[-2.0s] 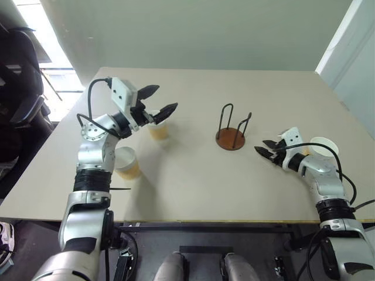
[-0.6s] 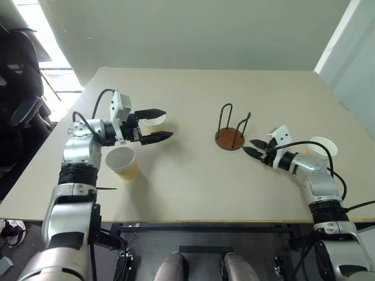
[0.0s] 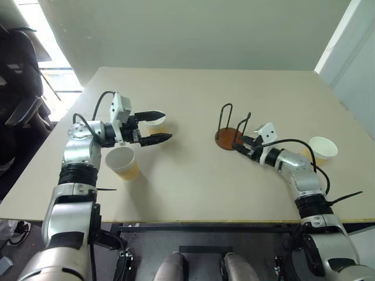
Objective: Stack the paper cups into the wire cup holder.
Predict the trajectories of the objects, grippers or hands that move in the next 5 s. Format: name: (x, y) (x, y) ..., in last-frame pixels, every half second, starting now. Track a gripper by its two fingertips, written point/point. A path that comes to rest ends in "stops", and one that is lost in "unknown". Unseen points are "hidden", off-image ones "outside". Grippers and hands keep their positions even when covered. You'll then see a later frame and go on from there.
wire cup holder with wooden base: (232, 130) (232, 130) (230, 131) (225, 139) (222, 152) (221, 159) (221, 157) stops
left gripper: (166, 115)/(172, 135) (165, 116)/(172, 136) (165, 115)/(172, 135) (166, 113)/(173, 134) (166, 114)/(173, 134) (166, 114)/(173, 135) (166, 113)/(173, 134) (168, 115)/(174, 135) (168, 114)/(174, 135) (168, 114)/(174, 135) (171, 121)/(174, 143)
right gripper: (240, 137)/(231, 145) (238, 130)/(229, 138) (232, 135)/(229, 137) (228, 143)/(225, 146) (226, 157)/(224, 160) (227, 164)/(226, 167) (227, 162)/(226, 166) (225, 161)/(224, 164) (225, 160)/(225, 166) (225, 160)/(227, 174) (236, 156)/(238, 169)

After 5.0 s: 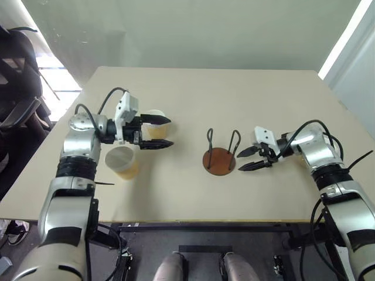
left gripper: (171, 121)/(174, 143) (167, 109)/(168, 134) (159, 103)/(164, 127) (154, 106)/(157, 131) (146, 104)/(148, 129) (139, 107)/(139, 129) (143, 110)/(143, 132) (147, 113)/(147, 135) (151, 117)/(151, 139) (146, 129)/(145, 136) (149, 119)/(147, 126)
right gripper: (236, 156)/(238, 169) (238, 149)/(239, 162) (247, 127)/(248, 141) (248, 109)/(248, 124) (245, 112)/(246, 128) (247, 112)/(248, 128) stops

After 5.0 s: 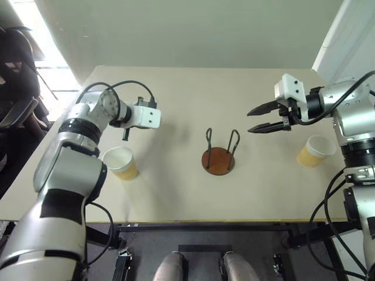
yellow paper cup: hidden hidden (220, 101) (226, 108) (227, 122) (228, 127) (227, 136) (225, 146) (224, 152) stops
left gripper: (149, 119)/(147, 126) (179, 115)/(175, 122) (208, 111)/(204, 117) (226, 115)/(221, 121) (225, 126)/(220, 133) (226, 128)/(220, 136) (227, 127)/(215, 138) (228, 125)/(210, 141) (228, 126)/(208, 145) (228, 124)/(211, 144) (235, 103)/(222, 129)
right gripper: (247, 115)/(247, 131) (258, 121)/(258, 136) (269, 126)/(269, 141) (273, 128)/(274, 144) (274, 129)/(274, 145) (273, 129)/(273, 145) (273, 128)/(273, 144) (272, 127)/(273, 142) (273, 120)/(273, 136) (278, 115)/(278, 131) (288, 119)/(289, 135)

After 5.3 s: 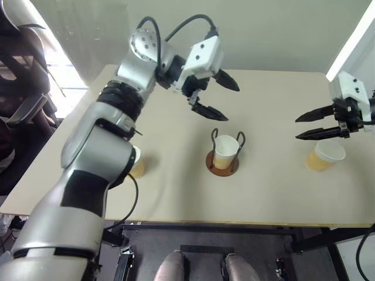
yellow paper cup: (324, 155) (324, 155) (324, 155) (324, 155) (324, 155) (323, 153) (305, 138) (280, 120) (264, 112) (239, 105) (233, 126)
left gripper: (240, 91)/(229, 120) (236, 95)/(227, 124) (240, 98)/(231, 127) (236, 101)/(229, 130) (223, 114)/(216, 140) (217, 119)/(211, 145) (197, 122)/(193, 146) (190, 128)/(186, 150) (197, 128)/(194, 150) stops
right gripper: (295, 121)/(295, 137) (313, 137)/(314, 152) (328, 148)/(330, 163) (323, 153)/(327, 168) (321, 152)/(323, 168) (321, 157)/(322, 166) (306, 144)/(307, 150) (282, 126)/(284, 133) (267, 120)/(268, 127) (241, 114)/(242, 121) (237, 132)/(239, 139)

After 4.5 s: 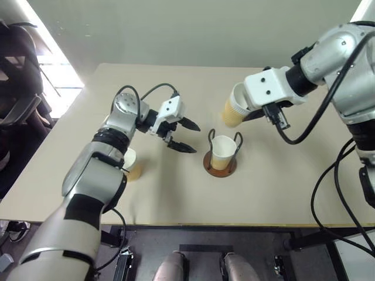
yellow paper cup: (239, 105) (233, 126) (228, 133) (227, 135) (225, 143) (223, 148) stops
left gripper: (200, 131)/(197, 152) (199, 129)/(196, 150) (198, 129)/(194, 150) (197, 128)/(194, 149) (198, 126)/(195, 148) (189, 126)/(185, 148) (163, 131)/(155, 154) (136, 137)/(126, 160) (129, 145)/(112, 168) (124, 151)/(102, 173) (121, 156)/(99, 178)
right gripper: (241, 114)/(242, 121) (237, 132)/(239, 139) (233, 139)/(235, 146) (231, 142)/(234, 148) (225, 140)/(232, 152) (219, 129)/(226, 147) (233, 123)/(238, 143) (246, 118)/(249, 139) (249, 121)/(253, 141) stops

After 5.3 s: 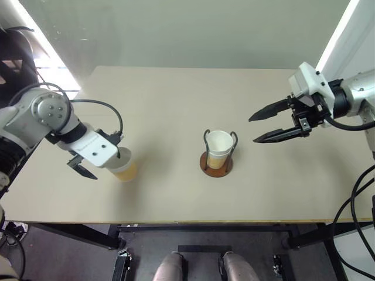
yellow paper cup: (121, 164) (121, 164) (134, 152) (150, 138) (174, 121) (198, 101) (212, 93) (218, 98) (224, 108) (230, 116) (229, 122)
left gripper: (120, 158)/(98, 179) (126, 164)/(105, 188) (137, 159)/(127, 171) (152, 146)/(148, 153) (175, 129)/(173, 135) (197, 108)/(197, 116) (210, 99)/(211, 109) (216, 102)/(217, 113) (222, 111)/(222, 122) (228, 118)/(228, 129) (227, 125)/(226, 135)
right gripper: (248, 121)/(253, 141) (246, 121)/(250, 141) (247, 121)/(252, 142) (248, 122)/(255, 143) (253, 123)/(260, 145) (257, 125)/(265, 146) (268, 124)/(274, 144) (277, 125)/(282, 145) (279, 125)/(285, 145) (284, 126)/(290, 146) (285, 128)/(291, 148)

